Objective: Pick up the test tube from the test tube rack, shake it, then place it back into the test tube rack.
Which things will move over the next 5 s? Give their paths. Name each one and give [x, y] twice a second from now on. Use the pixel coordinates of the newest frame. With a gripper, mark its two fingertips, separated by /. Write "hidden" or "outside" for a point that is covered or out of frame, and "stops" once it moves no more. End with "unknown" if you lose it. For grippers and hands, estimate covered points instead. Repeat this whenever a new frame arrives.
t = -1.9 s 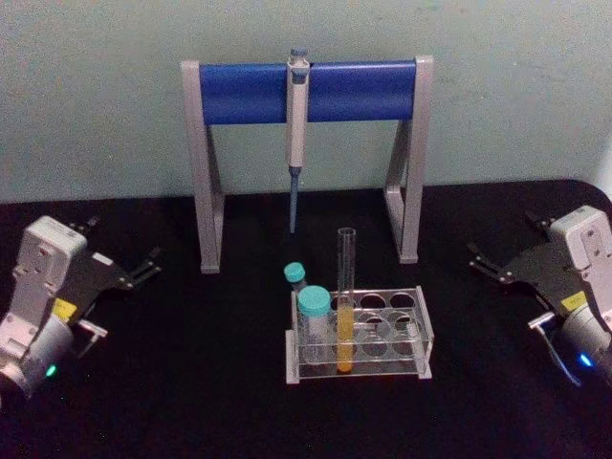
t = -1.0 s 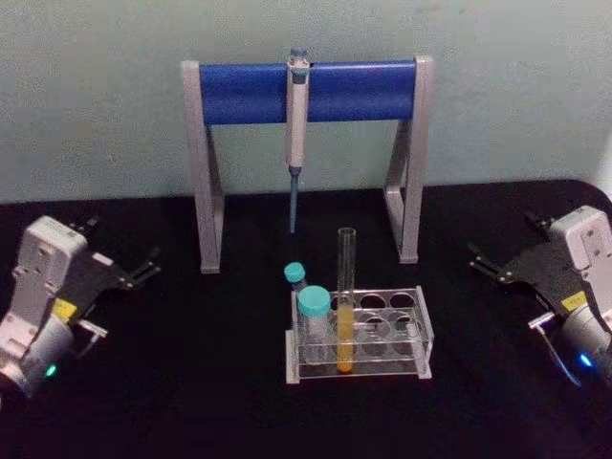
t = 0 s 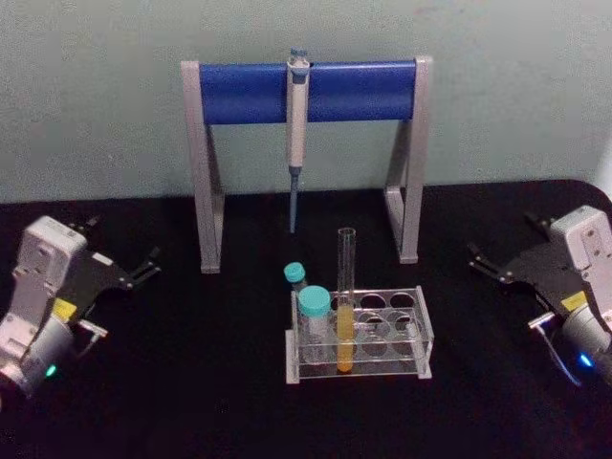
robot's right gripper: [475, 245]/[529, 215] [475, 245]/[529, 215] [475, 245]/[529, 215] [472, 251]/[527, 220] [444, 269]/[500, 237] [393, 283]/[445, 251] [348, 297]/[393, 263] [328, 285]/[372, 253] [324, 273]/[367, 243] [319, 273]/[362, 244] [320, 272]/[361, 244]

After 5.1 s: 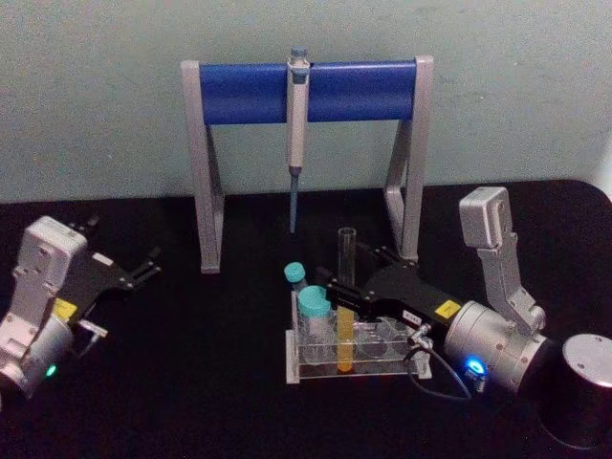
glass test tube with orange liquid: [345, 300] [348, 300] [353, 299] [352, 298] [349, 293] [357, 262] [366, 232] [372, 212] [386, 226] [401, 240] [362, 233]
robot's right gripper: [322, 270]/[360, 245] [332, 263]/[350, 251] [337, 261]/[348, 254] [336, 260]/[347, 252] [326, 265]/[337, 255] [331, 242]/[342, 232] [345, 195]/[356, 185] [355, 176]/[367, 168] [384, 169]/[396, 161] [398, 201]/[411, 192] [346, 197]/[357, 188]

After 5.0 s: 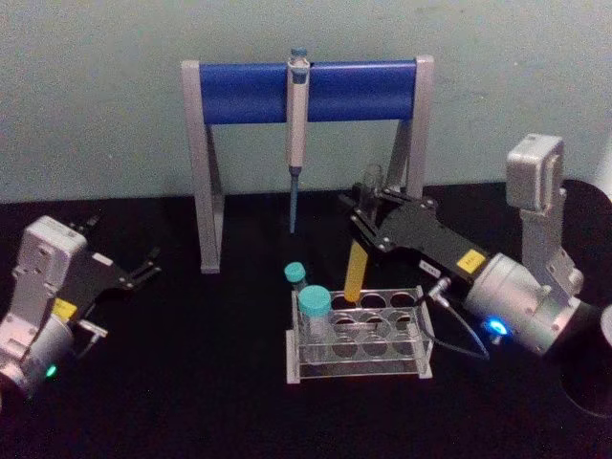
glass test tube with orange liquid: [362, 233] [368, 208] [396, 203] [394, 240] [372, 230] [363, 215] [380, 213] [397, 213] [378, 244] [356, 220] [366, 204]
robot's right gripper: [346, 197]/[357, 188] [352, 171]/[364, 162] [382, 166]/[394, 158] [384, 203]/[396, 193] [338, 207]/[349, 197] [352, 172]/[364, 164] [365, 170]/[377, 162] [378, 179]/[391, 170] [368, 208]/[380, 199] [335, 184]/[347, 175] [356, 161]/[368, 154]

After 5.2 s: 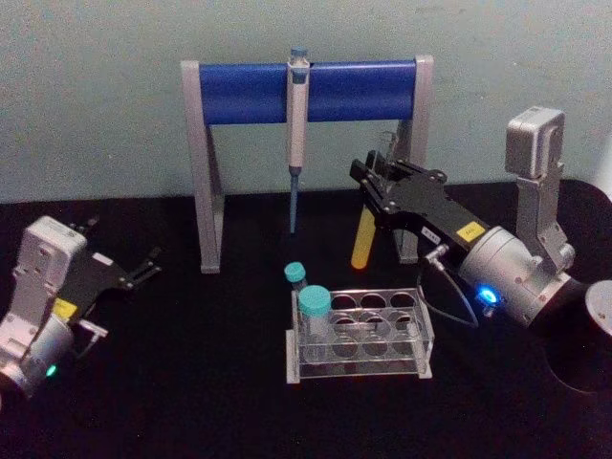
glass test tube with orange liquid: [373, 200] [375, 204] [373, 219] [368, 238] [361, 258] [356, 272] [355, 279] [351, 292] [350, 297] stops
robot's right gripper: [360, 162]/[373, 155] [363, 164]/[375, 157] [357, 176]/[369, 168] [349, 214]/[359, 203] [340, 235]/[350, 224] [338, 236]/[347, 226] [335, 246]/[344, 236] [330, 259]/[340, 249] [329, 267]/[339, 257] stops

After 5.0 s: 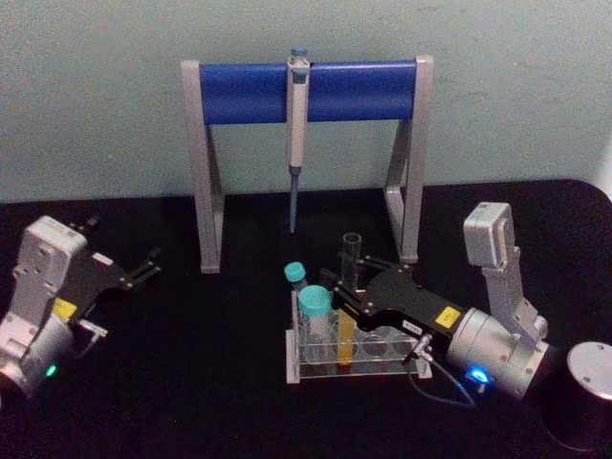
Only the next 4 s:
robot's right gripper: [327, 270]/[341, 257] [317, 279]/[348, 249] [314, 283]/[353, 245] [332, 239]/[376, 201] [431, 167]/[494, 140] [459, 244]/[519, 230] [448, 286]/[503, 273] stops

